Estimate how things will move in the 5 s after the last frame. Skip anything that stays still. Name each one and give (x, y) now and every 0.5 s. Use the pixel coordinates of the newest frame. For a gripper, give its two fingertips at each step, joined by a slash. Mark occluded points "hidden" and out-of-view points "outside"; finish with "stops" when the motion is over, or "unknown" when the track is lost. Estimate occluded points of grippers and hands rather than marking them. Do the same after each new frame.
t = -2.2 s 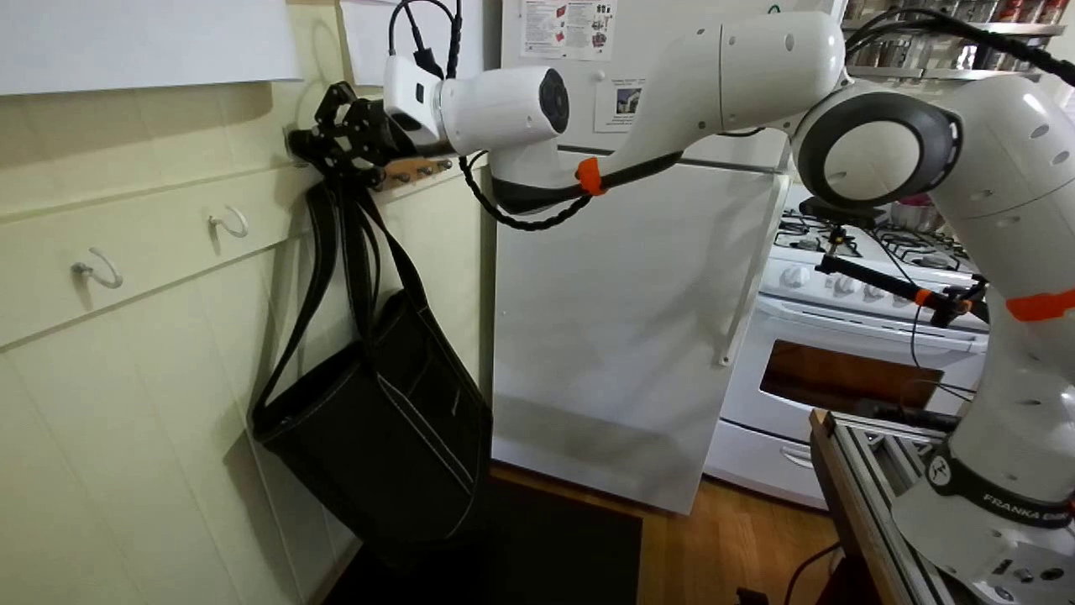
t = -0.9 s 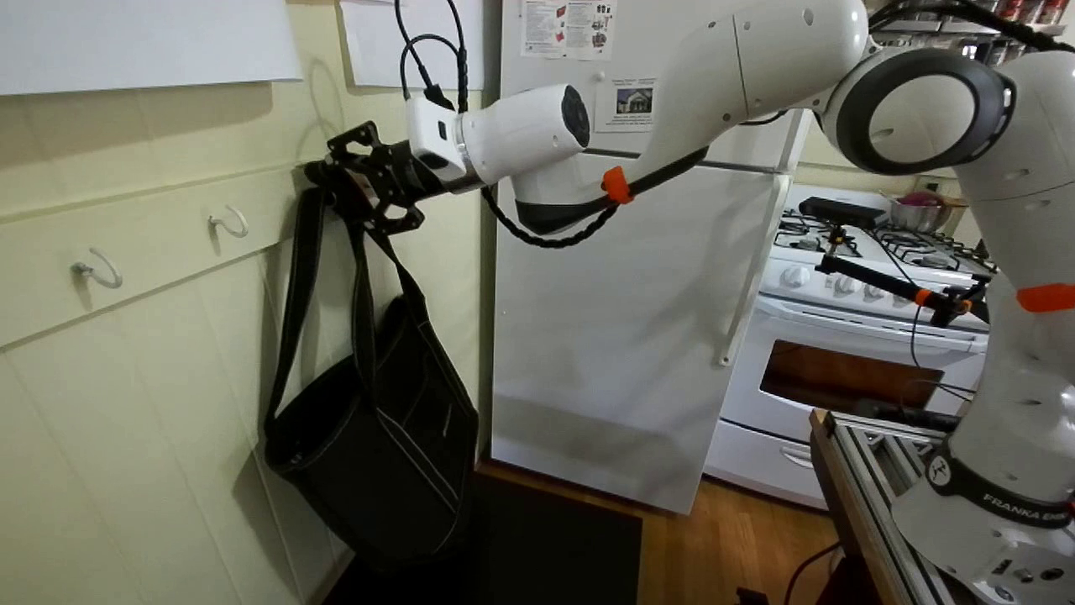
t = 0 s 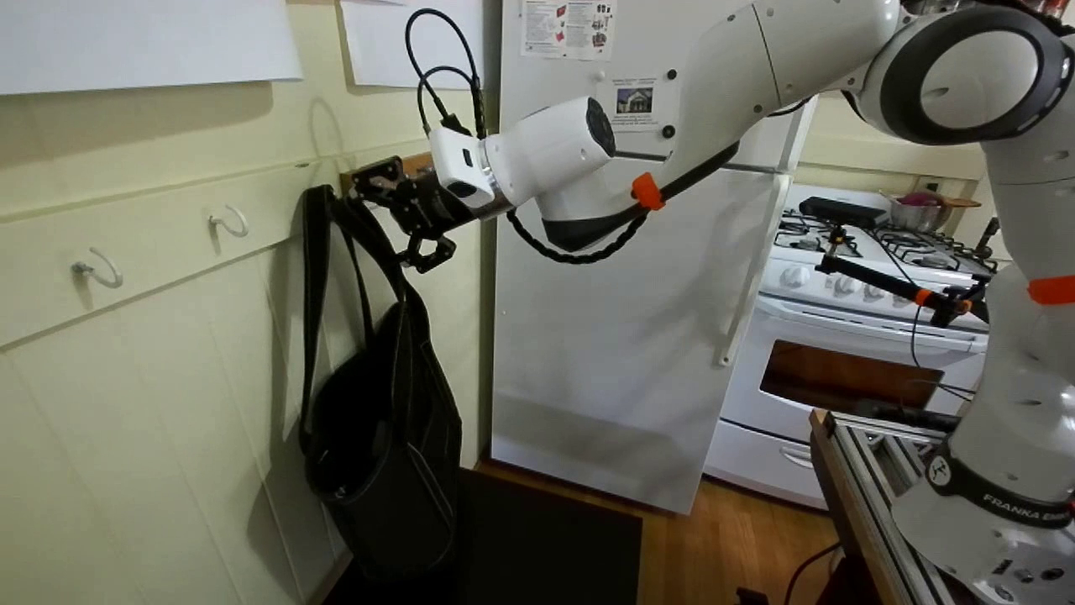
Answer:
black tote bag: (380, 420) (386, 411) (386, 396) (386, 381) (386, 369) (383, 367) (378, 365) (379, 351) (378, 346) (376, 341) (375, 335)
gripper: (342, 211)/(383, 263) (330, 171)/(371, 228) (317, 134)/(359, 195) (312, 128)/(353, 190) (307, 95)/(347, 159) (287, 112)/(328, 174) (270, 95)/(312, 160) (283, 70)/(323, 132) (279, 93)/(321, 149) (272, 92)/(314, 149) (251, 52)/(295, 119)

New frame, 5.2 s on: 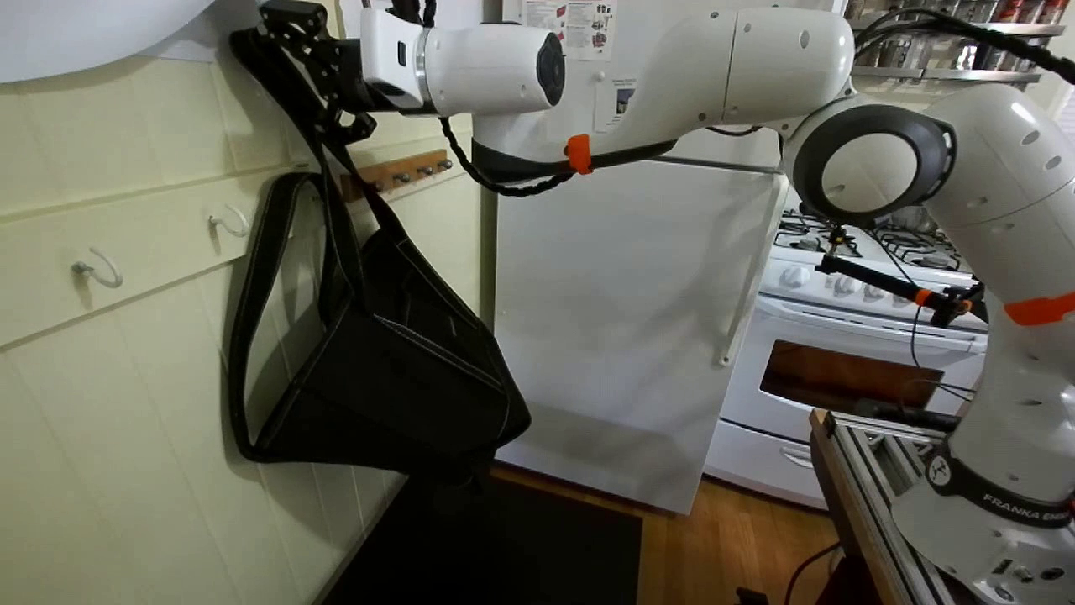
black tote bag: (375, 333) (356, 343) (329, 370) (329, 392) (331, 412) (343, 416) (355, 419) (365, 421) (365, 416) (366, 411) (370, 405)
gripper: (244, 42)/(289, 113) (219, 39)/(263, 120) (230, 45)/(268, 129) (245, 90)/(284, 164) (264, 138)/(308, 202) (298, 170)/(346, 226) (330, 192)/(381, 241) (341, 191)/(392, 239) (344, 176)/(392, 228) (336, 163)/(382, 218) (337, 153)/(380, 209)

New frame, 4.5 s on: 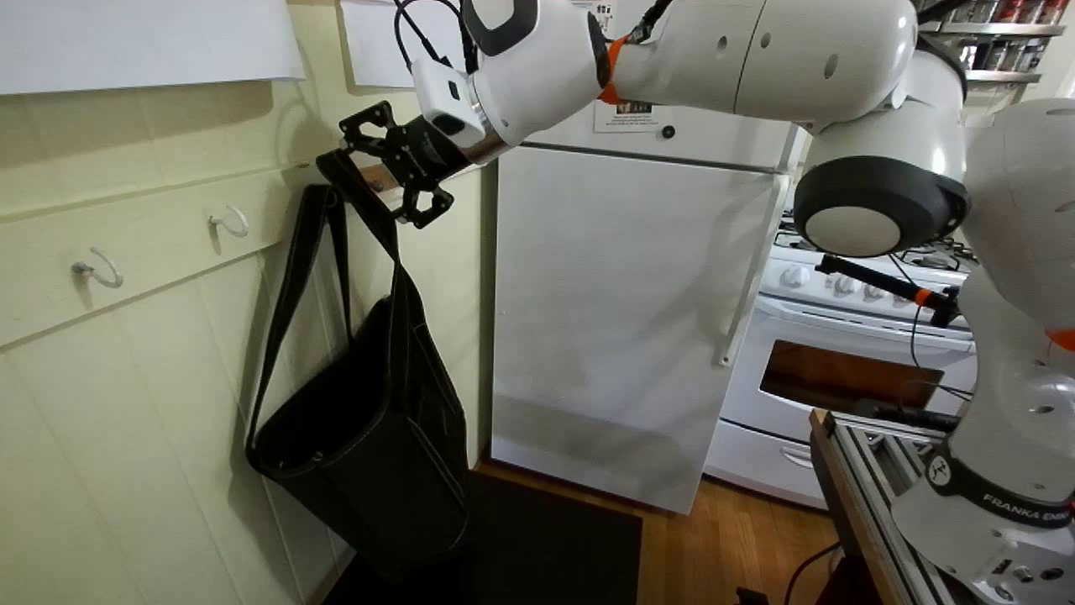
gripper: (336, 164)/(382, 219) (337, 154)/(380, 210) (341, 150)/(384, 204) (324, 154)/(367, 209) (321, 150)/(364, 205) (345, 151)/(386, 207) (362, 146)/(398, 203) (357, 147)/(392, 206) (352, 146)/(384, 205) (339, 150)/(367, 211) (328, 157)/(357, 218)

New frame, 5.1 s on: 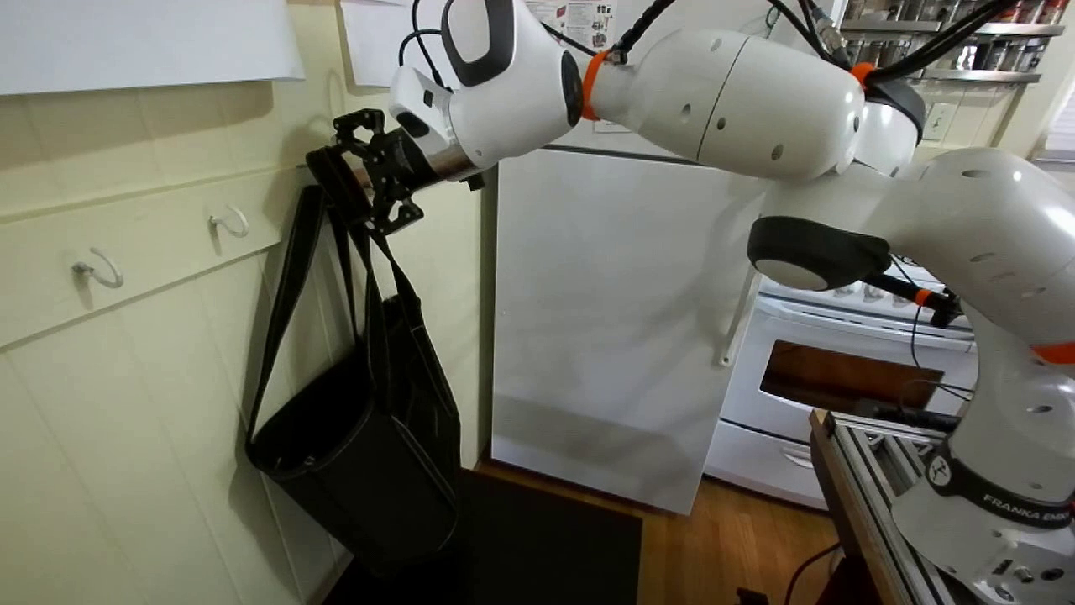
gripper: (326, 158)/(354, 220) (327, 166)/(355, 226) (329, 178)/(357, 237) (328, 188)/(358, 246) (345, 217)/(381, 269) (367, 244)/(410, 290) (392, 266)/(441, 304) (404, 283)/(451, 319) (415, 248)/(448, 292) (427, 236)/(447, 281) (449, 225)/(454, 264)

